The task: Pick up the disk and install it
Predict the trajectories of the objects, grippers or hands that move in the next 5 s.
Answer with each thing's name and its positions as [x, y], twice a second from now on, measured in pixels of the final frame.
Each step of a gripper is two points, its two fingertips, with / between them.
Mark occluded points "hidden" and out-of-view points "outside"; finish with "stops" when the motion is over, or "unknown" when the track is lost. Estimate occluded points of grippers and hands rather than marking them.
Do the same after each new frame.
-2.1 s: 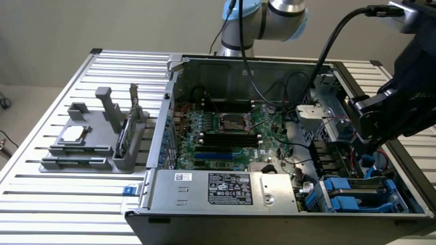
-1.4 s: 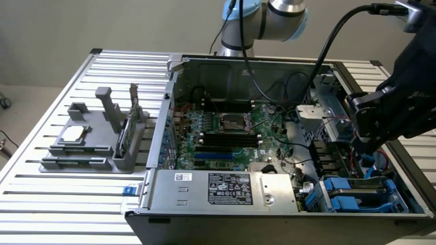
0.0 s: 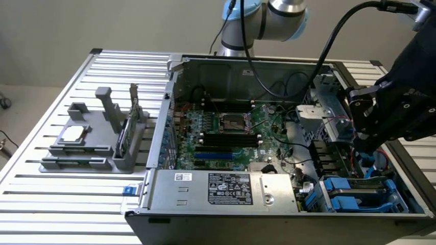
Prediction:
gripper: [363, 150]/[356, 149] [363, 150]/[356, 149] [363, 150]/[356, 148] [363, 149]/[356, 147] [366, 146]/[359, 144] [369, 144]/[362, 142] [374, 142]/[367, 140] [381, 141]/[374, 139] [386, 141]/[379, 139] [388, 141]/[381, 139] [393, 142]/[387, 140]

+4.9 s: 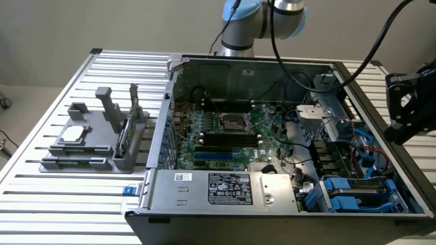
gripper: [392, 142]/[386, 140] [398, 144]/[391, 142] [402, 149]/[395, 147] stops

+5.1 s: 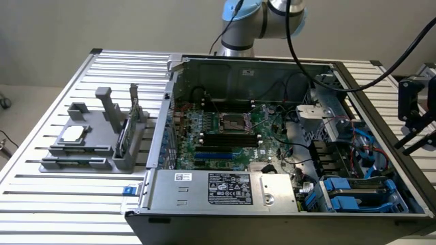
gripper: [403, 153]/[397, 148] [405, 158]/[399, 153] [409, 169]/[403, 164] [400, 173]/[394, 167] [393, 176]/[387, 170] [391, 179]/[385, 174] [390, 184]/[380, 174] [388, 183]/[378, 174] [387, 181]/[377, 172] [388, 184]/[379, 174] [389, 186]/[380, 175]

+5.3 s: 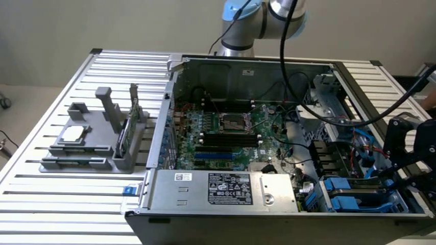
gripper: [390, 186]/[380, 176] [388, 184]/[379, 174] [387, 183]/[378, 173] [385, 183]/[377, 173] [383, 183]/[375, 173] stops

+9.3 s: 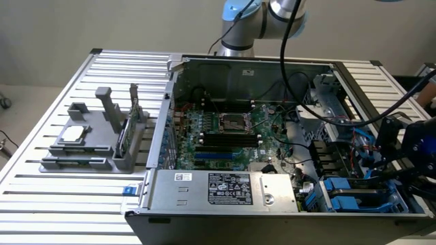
gripper: [379, 178]/[372, 168] [378, 177]/[372, 168] [377, 174]/[373, 170] [376, 173]/[373, 169] [378, 172]/[375, 168] [377, 171]/[375, 166] [375, 171]/[372, 166] [374, 170]/[371, 166] [372, 170]/[369, 166] stops

